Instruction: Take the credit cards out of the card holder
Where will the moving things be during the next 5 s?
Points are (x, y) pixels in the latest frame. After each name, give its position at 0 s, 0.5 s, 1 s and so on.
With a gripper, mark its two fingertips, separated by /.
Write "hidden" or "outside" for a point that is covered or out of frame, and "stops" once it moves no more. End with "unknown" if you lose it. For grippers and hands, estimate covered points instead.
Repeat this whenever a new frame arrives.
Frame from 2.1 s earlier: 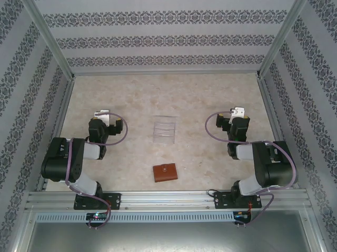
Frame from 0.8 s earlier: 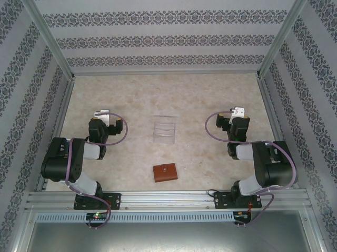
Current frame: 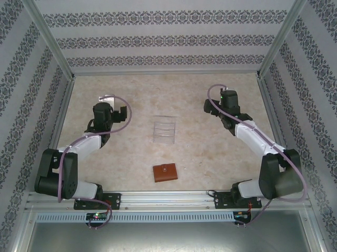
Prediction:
clear acrylic card stand: (164, 130) (164, 130) (164, 130) (164, 129) (164, 127) (165, 118) (167, 117) stops
robot's left gripper: (103, 106)/(122, 107) (107, 111)/(125, 109) (100, 116)/(119, 114) (98, 117)/(118, 116) (98, 117)/(118, 116) (101, 119)/(120, 117) (102, 120)/(122, 119) (103, 121)/(122, 120) (128, 131)/(145, 136) (128, 146)/(146, 148) (103, 134)/(121, 130)
robot's right gripper: (209, 103)/(224, 106) (185, 115)/(197, 118) (175, 120)/(181, 121) (174, 122)/(177, 123) (174, 121)/(175, 122) (176, 110)/(177, 110) (178, 110)/(178, 110) (178, 109)/(181, 109) (186, 112)/(192, 112) (177, 142)/(184, 135) (171, 167)/(171, 150)

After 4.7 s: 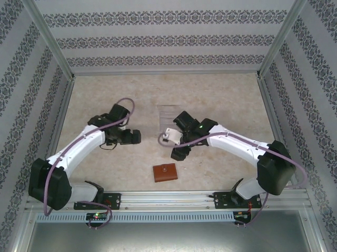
brown leather card holder: (165, 172) (165, 172) (165, 172) (165, 172) (165, 165) (165, 157) (166, 153) (164, 152) stops
robot's left gripper: (119, 141)/(137, 140) (99, 132)/(118, 129) (99, 136)/(118, 133) (98, 137)/(117, 133) (99, 137)/(118, 134) (99, 138)/(118, 135) (99, 138)/(118, 135) (103, 139)/(122, 136) (114, 137)/(131, 133) (144, 139)/(151, 138) (157, 142)/(157, 142)
robot's right gripper: (174, 155)/(178, 144) (169, 174)/(166, 155) (165, 180)/(161, 162) (165, 181)/(161, 164) (163, 178)/(161, 163) (157, 156)/(167, 149) (160, 148)/(174, 148) (157, 150)/(172, 149) (156, 149)/(171, 148) (165, 147)/(178, 148) (166, 149)/(175, 151)

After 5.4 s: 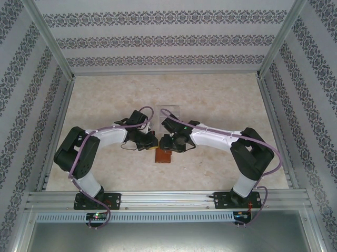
robot's left gripper: (158, 146)/(158, 146) (158, 147)/(158, 147) (158, 147)/(158, 147) (159, 147)/(159, 147) (158, 147)/(158, 147) (157, 147)/(158, 147) (157, 147)/(157, 147) (151, 145)/(161, 143) (152, 147)/(166, 146) (153, 149)/(169, 148) (154, 150)/(169, 150)
robot's right gripper: (163, 148)/(172, 149) (162, 150)/(171, 151) (163, 151)/(172, 151) (164, 151)/(173, 152) (167, 150)/(172, 151) (172, 150)/(178, 150) (175, 151)/(177, 151) (177, 152)/(178, 153) stops

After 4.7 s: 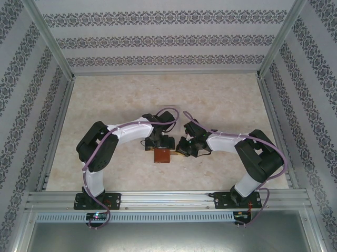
robot's left gripper: (154, 150)/(170, 149) (153, 150)/(169, 150) (152, 147)/(166, 147) (150, 145)/(160, 145) (151, 148)/(166, 148) (153, 150)/(169, 151) (153, 149)/(168, 149) (155, 145)/(163, 145) (148, 150)/(152, 150) (146, 153)/(147, 153) (152, 153)/(152, 153)
robot's right gripper: (176, 153)/(177, 154) (176, 153)/(177, 154) (176, 153)/(177, 154) (176, 153)/(177, 153) (176, 153)/(177, 153) (176, 153)/(177, 153) (176, 153)/(177, 153) (176, 153)/(177, 153) (176, 153)/(177, 153) (177, 152)/(178, 153) (182, 152)/(186, 154)

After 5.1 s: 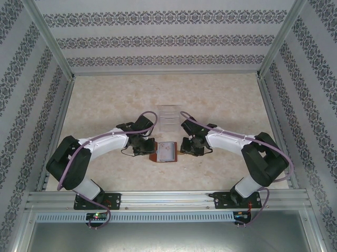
robot's left gripper: (152, 152)/(153, 152) (154, 152)/(154, 151) (154, 152)/(155, 152) (147, 155)/(151, 154) (143, 156)/(152, 155) (138, 153)/(145, 153) (145, 143)/(150, 143) (155, 146)/(157, 146) (154, 150)/(157, 149) (156, 149)/(159, 148) (156, 149)/(158, 148)
robot's right gripper: (184, 152)/(189, 153) (171, 144)/(178, 145) (170, 150)/(176, 151) stops

